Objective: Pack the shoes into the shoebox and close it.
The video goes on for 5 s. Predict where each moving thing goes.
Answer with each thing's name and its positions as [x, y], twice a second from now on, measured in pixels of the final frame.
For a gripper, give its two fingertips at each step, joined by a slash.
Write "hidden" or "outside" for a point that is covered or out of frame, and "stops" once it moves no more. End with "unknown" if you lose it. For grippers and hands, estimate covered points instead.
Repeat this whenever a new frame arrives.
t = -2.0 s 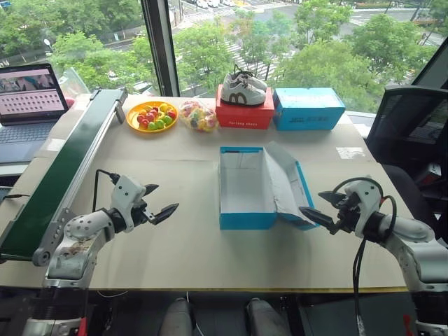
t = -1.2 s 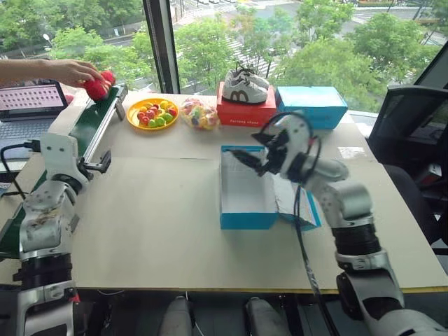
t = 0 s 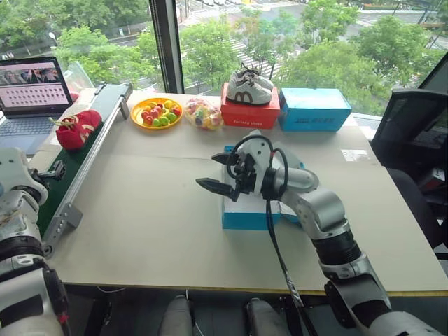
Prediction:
red shoe: [79, 129] [64, 153] [86, 138] [174, 90] [226, 88] [234, 96] [239, 99] [242, 117] [254, 163] [263, 187] [259, 190]
left gripper: [26, 159]/[61, 161] [36, 173]/[65, 173] [71, 154]/[96, 154] [154, 108]/[177, 114] [200, 107]/[223, 117] [207, 113]/[231, 124] [211, 115]/[236, 128] [196, 127]/[222, 148] [181, 156]/[202, 181] [183, 163]/[204, 187] [177, 159]/[200, 183]
right gripper: [211, 158]/[195, 180] [214, 159]/[198, 181] [219, 152]/[202, 170] [224, 115]/[206, 124] [235, 98]/[219, 102] [254, 92]/[240, 95] [265, 86]/[252, 90] [264, 103]/[254, 108] [266, 147]/[259, 154] [272, 165]/[265, 174] [262, 158]/[252, 170]

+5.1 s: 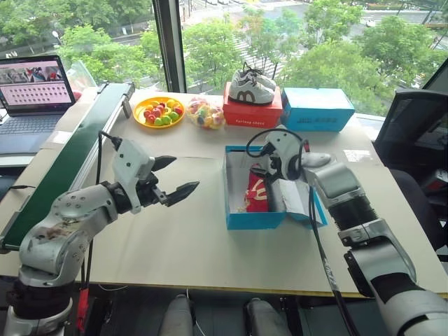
red shoe: hidden hidden hidden [104, 83] [96, 107] [85, 124] [75, 139] [64, 155] [109, 117] [216, 95] [236, 99]
left gripper: [176, 158]/[199, 182] [100, 159]/[130, 170] [51, 159]/[86, 161] [55, 155]/[89, 158] [52, 156]/[87, 159] [42, 158]/[74, 160] [45, 162]/[69, 163] [48, 166]/[64, 165] [97, 126]/[108, 128] [200, 103]/[210, 110] [218, 109]/[229, 116]
right gripper: [260, 156]/[250, 169] [231, 156]/[217, 174] [210, 163]/[194, 184] [212, 160]/[194, 180] [215, 157]/[197, 176] [217, 153]/[199, 172] [218, 152]/[200, 170] [219, 151]/[201, 169] [226, 142]/[208, 154] [239, 116]/[225, 118] [244, 107]/[232, 110]

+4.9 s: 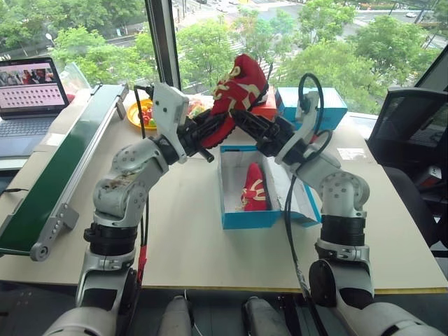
red shoe: [236, 98] [236, 104] [236, 132] [234, 170] [236, 174] [238, 179] [239, 181] [239, 181] [239, 181] hidden hidden
blue shoebox with hinged lid: [266, 188] [266, 188] [266, 188] [266, 188] [267, 186] [267, 183] [271, 181] [276, 178] [272, 176] [247, 179] [248, 180]
left gripper: [218, 108]/[227, 115] [221, 112]/[234, 121] [198, 127]/[216, 145] [172, 145]/[192, 169] [178, 150]/[196, 175] [184, 154]/[200, 180] [194, 157]/[206, 184] [200, 155]/[210, 183] [201, 144]/[213, 171] [199, 134]/[214, 161] [186, 149]/[204, 171]
right gripper: [242, 109]/[230, 112] [251, 99]/[241, 104] [249, 124]/[240, 128] [245, 158]/[237, 164] [249, 151]/[238, 158] [252, 145]/[239, 152] [280, 151]/[262, 158] [300, 181]/[287, 187] [304, 175]/[295, 178] [246, 141]/[238, 143] [266, 148]/[253, 151]

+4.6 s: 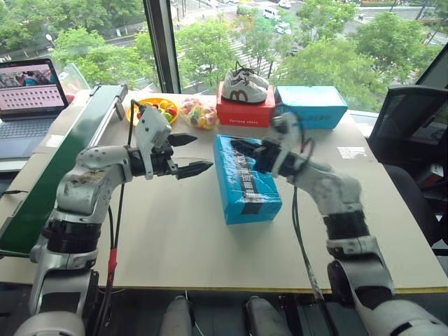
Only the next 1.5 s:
left gripper: [197, 138]/[213, 164] [183, 152]/[202, 173] [168, 165]/[190, 182] [148, 184]/[175, 194]
right gripper: [238, 139]/[230, 142] [273, 150]/[259, 153] [309, 160]/[288, 164] [335, 181]/[308, 182]

